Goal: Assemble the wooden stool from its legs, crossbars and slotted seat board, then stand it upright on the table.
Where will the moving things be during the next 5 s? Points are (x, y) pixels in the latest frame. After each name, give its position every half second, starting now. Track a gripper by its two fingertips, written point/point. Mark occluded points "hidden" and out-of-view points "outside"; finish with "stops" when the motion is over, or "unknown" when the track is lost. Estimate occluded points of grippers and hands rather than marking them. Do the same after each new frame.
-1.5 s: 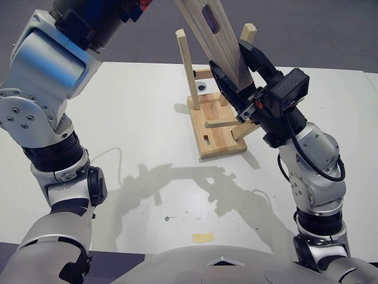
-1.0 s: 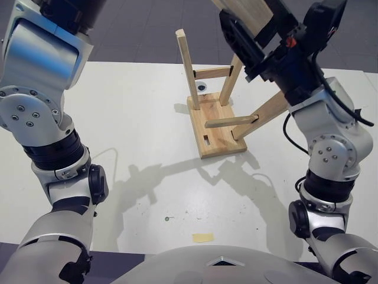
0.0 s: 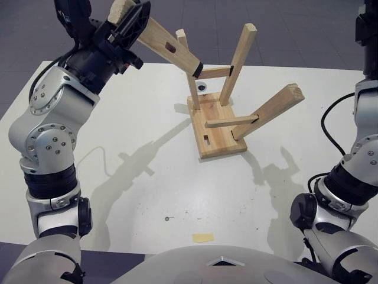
slotted wooden stool leg: (158, 40) (162, 35) (166, 29) (164, 27) (162, 27) (163, 27) (180, 30) (161, 29) (142, 44) (145, 67) (156, 77)
wooden stool assembly: (224, 104) (223, 103) (221, 101) (221, 101) (221, 101) (221, 101) (221, 101) (221, 101) (221, 101) (219, 104) (217, 109)
left gripper: (131, 5)/(149, 2) (137, 3)/(157, 1) (143, 0)/(165, 0) (144, 0)/(164, 0) (143, 0)/(162, 0) (146, 0)/(164, 0) (165, 0)/(184, 0) (138, 0)/(157, 0) (122, 9)/(141, 10) (130, 26)/(150, 26) (138, 37)/(156, 36)
right gripper: outside outside (239, 0)/(292, 0) (218, 15)/(268, 5) (192, 35)/(237, 11) (172, 51)/(213, 17) (176, 57)/(215, 27) (201, 12)/(244, 6) outside (239, 129)/(251, 90) (226, 135)/(236, 101)

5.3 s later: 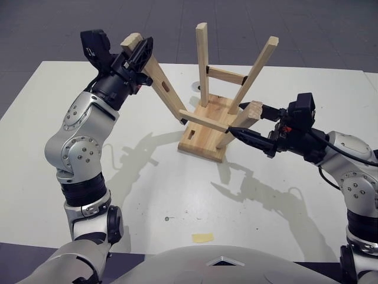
slotted wooden stool leg: (158, 82) (166, 101) (164, 104) (167, 107) (169, 108) (172, 106) (179, 105) (185, 108) (190, 114) (187, 115) (185, 115)
wooden stool assembly: (217, 109) (216, 115) (215, 115) (214, 115) (212, 113) (213, 111) (221, 114) (229, 121) (235, 128) (230, 127) (228, 125)
left gripper: (135, 40)/(152, 37) (148, 64)/(161, 62) (144, 68)/(159, 65) (149, 72)/(165, 70) (154, 75)/(169, 73) (157, 75)/(173, 73) (168, 75)/(184, 74) (178, 78)/(194, 79) (184, 83)/(200, 86) (179, 85)/(194, 86) (175, 85)/(190, 85)
right gripper: (228, 128)/(239, 105) (234, 121)/(241, 105) (231, 121)/(238, 105) (229, 121)/(237, 104) (224, 121)/(233, 105) (219, 114)/(230, 97) (247, 56)/(256, 47) (240, 62)/(248, 52) (196, 130)/(207, 110) (194, 124)/(209, 105) (193, 121)/(210, 102)

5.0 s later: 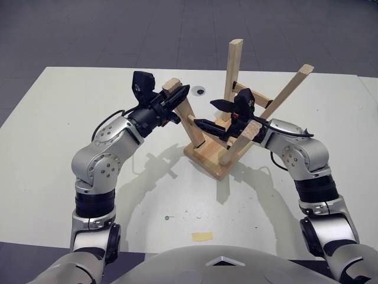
slotted wooden stool leg: (185, 115) (188, 113) (188, 113) (183, 109) (174, 102) (165, 94) (163, 91) (162, 91) (159, 87) (154, 84) (154, 83)
wooden stool assembly: (228, 125) (232, 125) (230, 125) (224, 120) (215, 111) (205, 103) (203, 101) (204, 102) (201, 104) (197, 106) (198, 107)
left gripper: (175, 85)/(190, 85) (181, 83)/(196, 85) (181, 84)/(196, 86) (173, 85)/(191, 87) (160, 86)/(182, 89) (147, 87)/(173, 90) (115, 24)/(165, 27) (130, 13)/(180, 19) (111, 12)/(158, 19) (80, 9)/(127, 16) (141, 106)/(162, 128)
right gripper: (193, 121)/(210, 102) (193, 114)/(210, 98) (192, 117)/(208, 99) (205, 96)/(222, 81) (229, 57)/(247, 50) (252, 18)/(271, 19) (254, 9)/(273, 12) (237, 15)/(258, 16) (222, 68)/(241, 62) (209, 132)/(224, 118) (219, 124)/(234, 110)

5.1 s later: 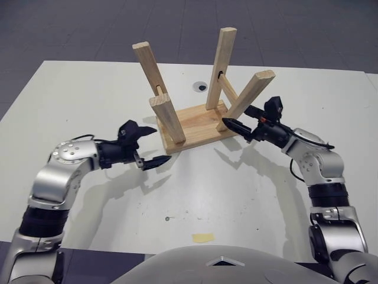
slotted wooden stool leg: (155, 83) (164, 81) (165, 86) (167, 97) (172, 120) (176, 133) (177, 131) (176, 132) (177, 135) (178, 103) (180, 72)
wooden stool assembly: (198, 107) (198, 112) (203, 116) (203, 122) (203, 130) (203, 134) (204, 133) (204, 134) (210, 131) (210, 100) (210, 69)
left gripper: (158, 130)/(172, 156) (166, 128)/(181, 154) (169, 133)/(181, 156) (168, 136)/(174, 146) (167, 129)/(171, 131) (160, 129)/(165, 134) (145, 138)/(154, 164) (157, 145)/(165, 163) (162, 147)/(165, 157) (158, 110)/(164, 108) (154, 74)/(163, 59)
right gripper: (222, 119)/(237, 105) (219, 152)/(230, 134) (224, 150)/(234, 136) (230, 141)/(236, 135) (236, 125)/(241, 126) (246, 130)/(250, 130) (260, 166)/(266, 151) (237, 172)/(245, 159) (247, 155)/(257, 149) (261, 114)/(264, 120) (275, 73)/(270, 91)

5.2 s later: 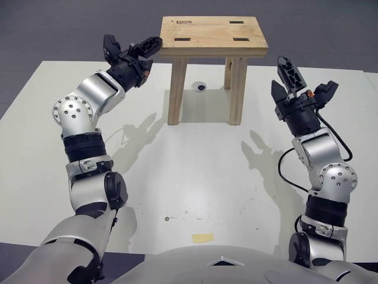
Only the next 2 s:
left gripper: (153, 60)/(162, 40) (132, 58)/(155, 46) (111, 57)/(148, 52) (71, 48)/(117, 46) (30, 37)/(81, 35)
right gripper: (280, 56)/(273, 80) (271, 65)/(281, 80) (262, 74)/(289, 80) (253, 80)/(285, 82) (245, 82)/(276, 85)

